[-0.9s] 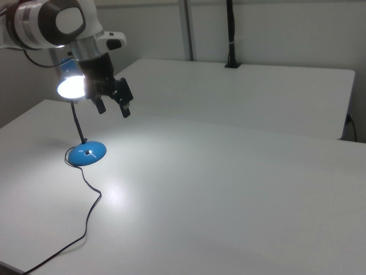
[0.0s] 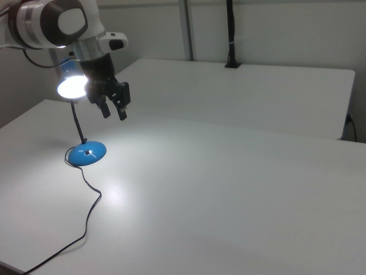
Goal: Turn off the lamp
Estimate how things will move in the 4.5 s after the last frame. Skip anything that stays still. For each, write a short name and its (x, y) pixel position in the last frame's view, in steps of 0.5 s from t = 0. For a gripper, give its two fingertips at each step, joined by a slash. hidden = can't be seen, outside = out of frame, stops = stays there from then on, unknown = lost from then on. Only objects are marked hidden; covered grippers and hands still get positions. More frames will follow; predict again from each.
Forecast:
gripper: (125, 118)/(108, 116) (114, 121)/(114, 121) (103, 129)/(103, 129) (93, 139)/(92, 139) (91, 149)/(91, 149) (87, 152)/(86, 152) (87, 154)/(87, 154) (88, 168)/(87, 168) (103, 144)/(102, 144) (115, 119)/(106, 119)

